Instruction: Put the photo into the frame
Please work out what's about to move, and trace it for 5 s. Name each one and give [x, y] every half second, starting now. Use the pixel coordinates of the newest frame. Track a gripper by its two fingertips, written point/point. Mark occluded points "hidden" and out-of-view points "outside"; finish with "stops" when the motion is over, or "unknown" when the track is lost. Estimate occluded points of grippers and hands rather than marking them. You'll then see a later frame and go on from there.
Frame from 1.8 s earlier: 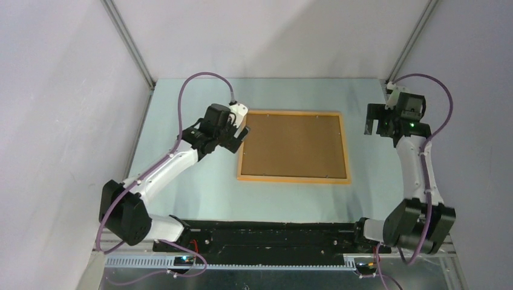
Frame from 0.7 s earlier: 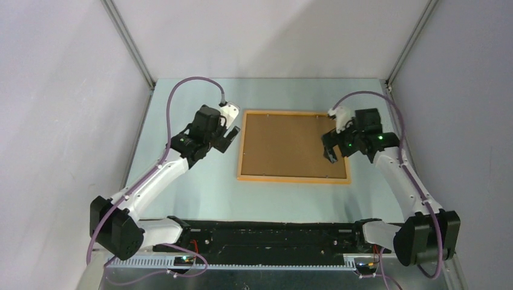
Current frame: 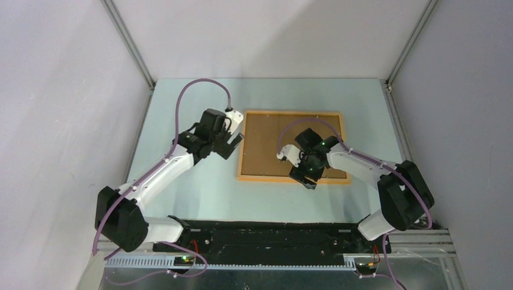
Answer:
orange picture frame with photo: [293, 146] [293, 146] [295, 146] [300, 145] [303, 143] [305, 143] [306, 143] [305, 143] [303, 145] [299, 145] [297, 145]
robot's left gripper: [209, 133]/[228, 147] [209, 133]/[228, 147] [210, 134]/[229, 148] [214, 133]/[231, 150] [241, 142]/[249, 165] [272, 132]/[275, 157] [284, 137]/[284, 154] [285, 146]/[285, 151] [281, 147]/[280, 152] [270, 140]/[270, 145] [262, 138]/[262, 144]
robot's right gripper: [308, 187]/[314, 172] [310, 188]/[314, 175] [311, 182]/[312, 178] [313, 180]/[313, 180] [311, 167]/[311, 167] [315, 158]/[315, 158] [320, 156]/[320, 156] [321, 157]/[323, 152] [326, 154]/[336, 134] [332, 162]/[345, 136] [328, 160]/[337, 134]

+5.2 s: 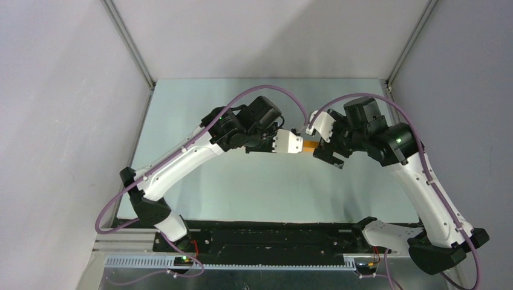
orange picture frame with photo: [296, 146] [295, 146] [294, 144] [293, 142] [298, 132] [300, 112] [303, 113] [297, 120] [290, 128] [289, 133] [289, 135]
robot's left gripper: [262, 138]/[261, 143] [260, 137]/[260, 142] [258, 136]/[258, 141] [256, 122]/[255, 146] [239, 105]/[246, 132] [228, 103]/[239, 130] [230, 109]/[241, 135] [232, 113]/[243, 138] [235, 115]/[246, 139] [235, 117]/[246, 141] [235, 121]/[246, 144]
robot's right gripper: [324, 157]/[332, 132] [322, 155]/[328, 134] [322, 148]/[324, 141] [322, 146]/[323, 140] [323, 133]/[325, 128] [330, 115]/[334, 113] [335, 120]/[338, 121] [329, 138]/[331, 140] [322, 152]/[325, 155] [319, 157]/[325, 164] [318, 158]/[325, 165]

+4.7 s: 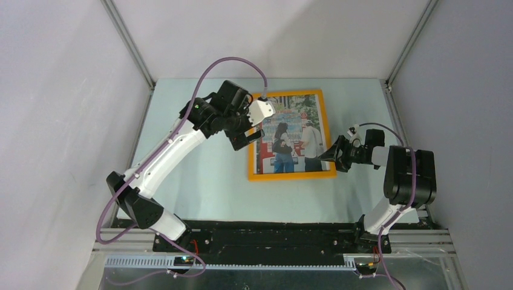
robot's right gripper: [318, 158]/[326, 165] [317, 158]/[325, 165] [315, 158]/[324, 165] [315, 158]/[324, 165] [314, 159]/[323, 165] [313, 159]/[323, 166] [310, 162]/[320, 168] [313, 162]/[325, 168] [316, 158]/[329, 163] [321, 148]/[336, 152] [319, 136]/[332, 138]

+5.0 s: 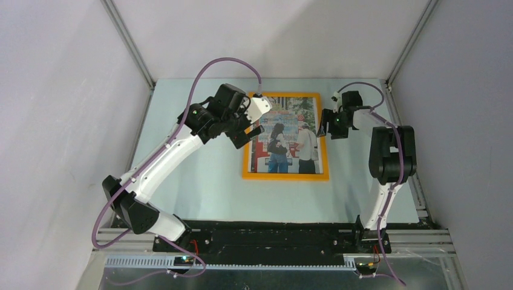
orange picture frame with photo: [285, 135] [285, 135] [285, 135] [285, 137] [287, 141] [288, 144] stops
robot's left gripper: [232, 116]/[246, 138] [232, 117]/[246, 139] [232, 117]/[246, 139] [232, 117]/[246, 138] [230, 115]/[245, 136] [230, 117]/[244, 138] [227, 114]/[243, 135] [196, 103]/[219, 117] [160, 110]/[190, 114] [155, 131]/[184, 133] [151, 148]/[180, 144]
robot's right gripper: [318, 135]/[331, 138] [320, 132]/[328, 133] [319, 132]/[327, 133] [320, 132]/[324, 133] [322, 138]/[326, 139] [324, 142]/[328, 142] [322, 144]/[338, 144] [347, 130]/[368, 132] [357, 136]/[382, 136] [359, 149]/[385, 149] [364, 149]/[391, 149]

